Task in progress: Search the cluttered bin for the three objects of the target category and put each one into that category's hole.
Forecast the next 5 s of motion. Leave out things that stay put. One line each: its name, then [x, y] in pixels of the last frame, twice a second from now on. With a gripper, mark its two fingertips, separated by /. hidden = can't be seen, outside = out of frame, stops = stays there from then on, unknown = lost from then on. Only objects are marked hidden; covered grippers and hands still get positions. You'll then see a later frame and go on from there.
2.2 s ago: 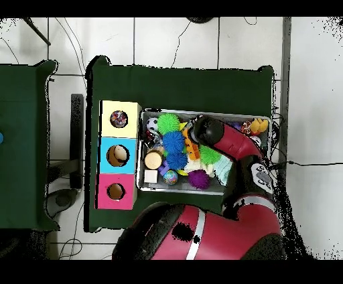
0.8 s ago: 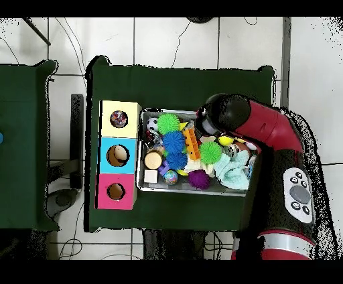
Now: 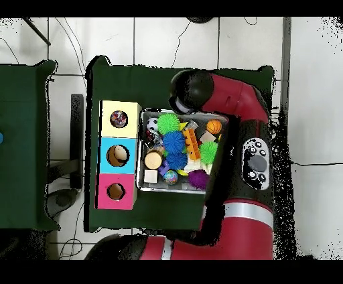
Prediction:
gripper: [191, 98]/[193, 99] [172, 91]/[173, 92] [160, 91]/[161, 92] [150, 92]/[151, 94] [137, 102]/[138, 103] [133, 103]/[134, 104] [133, 102]/[134, 103] [132, 102]/[133, 104] [131, 104]/[132, 105] [130, 107]/[131, 108] [125, 111]/[127, 112]

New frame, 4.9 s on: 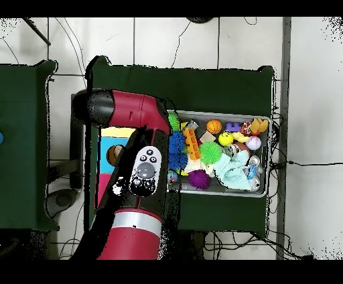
gripper: [127, 109]/[128, 110] [124, 116]/[125, 117] [123, 117]/[127, 120] [121, 116]/[129, 124] [122, 117]/[130, 125] [126, 114]/[135, 122] [130, 112]/[138, 120] [130, 110]/[138, 119] [134, 114]/[134, 114] [132, 116]/[132, 116] [126, 121]/[126, 121]

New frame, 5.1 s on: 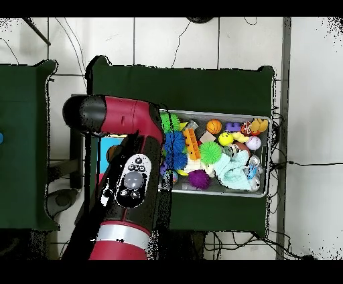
gripper: [125, 122]/[125, 122] [124, 122]/[124, 122] [124, 122]/[124, 122] [128, 123]/[128, 123] [128, 123]/[128, 123] [130, 121]/[130, 121] [133, 118]/[133, 118] [148, 111]/[148, 111] [145, 111]/[145, 111] [127, 115]/[127, 115] [121, 119]/[121, 119]

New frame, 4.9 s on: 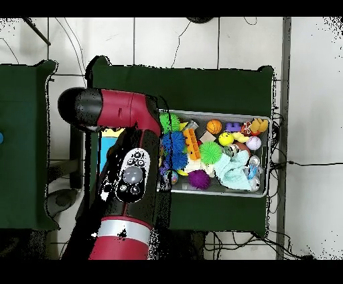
gripper: [121, 119]/[121, 119] [123, 123]/[123, 123] [125, 125]/[125, 125] [125, 126]/[125, 126] [132, 122]/[132, 122] [133, 119]/[133, 119] [131, 120]/[131, 120] [129, 120]/[129, 120] [137, 116]/[137, 116] [153, 114]/[153, 114] [170, 117]/[170, 117]

